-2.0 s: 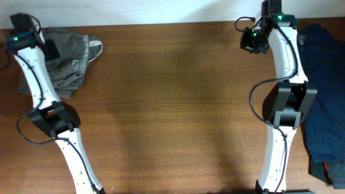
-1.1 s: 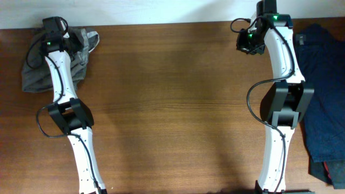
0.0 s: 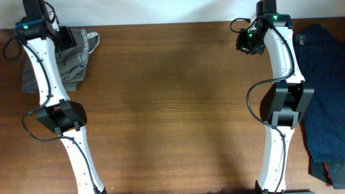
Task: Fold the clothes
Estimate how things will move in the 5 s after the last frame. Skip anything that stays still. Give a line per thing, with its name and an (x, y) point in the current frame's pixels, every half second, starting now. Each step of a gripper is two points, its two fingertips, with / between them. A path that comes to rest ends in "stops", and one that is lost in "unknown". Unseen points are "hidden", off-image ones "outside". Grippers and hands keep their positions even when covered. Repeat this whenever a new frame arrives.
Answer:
robot's left gripper: (59, 48)/(74, 42) (78, 69)/(84, 66) (76, 63)/(85, 58) (58, 39)/(68, 34) (44, 41)/(58, 35) (45, 43)/(58, 38) (32, 49)/(50, 42) (53, 78)/(66, 73) (58, 78)/(67, 74) (39, 42)/(49, 38) (41, 40)/(57, 33)

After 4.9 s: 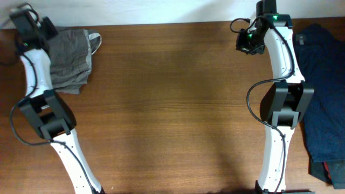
robot's left gripper: (34, 31)/(49, 23) (46, 46)/(61, 39) (36, 40)/(53, 33) (58, 71)/(72, 65) (70, 80)/(82, 74) (56, 68)/(73, 59) (71, 86)/(71, 86) (65, 99)/(65, 99) (59, 92)/(59, 92) (55, 89)/(55, 89) (57, 85)/(57, 85)
robot's right gripper: (236, 48)/(240, 50) (236, 49)/(240, 51) (236, 49)/(240, 51) (236, 50)/(240, 52) (236, 49)/(240, 50) (234, 45)/(244, 48) (242, 47)/(253, 51) stops

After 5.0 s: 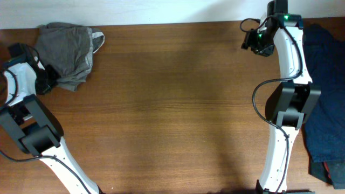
robot's left gripper: (57, 85)/(57, 85) (38, 66)/(57, 54) (39, 60)/(62, 46) (42, 57)/(66, 44) stops
robot's right gripper: (241, 47)/(253, 51) (254, 35)/(275, 44) (299, 42)/(323, 53) (289, 45)/(315, 48) (272, 53)/(299, 57) (218, 53)/(246, 51) (207, 59)/(234, 56) (232, 42)/(262, 41) (231, 36)/(261, 33) (232, 70)/(259, 65) (235, 104)/(262, 98)

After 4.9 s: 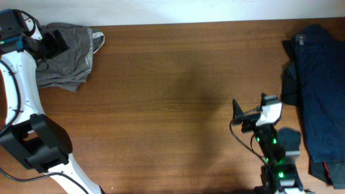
robot's left gripper: (43, 57)/(66, 43) (43, 57)/(66, 43) (43, 57)/(66, 43) (43, 57)/(66, 43) (43, 57)/(66, 43) (41, 58)/(64, 44) (47, 70)/(71, 55) (82, 67)/(111, 61) (83, 110)/(111, 104) (73, 125)/(100, 115) (78, 127)/(107, 121)
robot's right gripper: (235, 100)/(262, 94) (235, 115)/(262, 108) (239, 116)/(268, 111) (245, 117)/(273, 116) stops

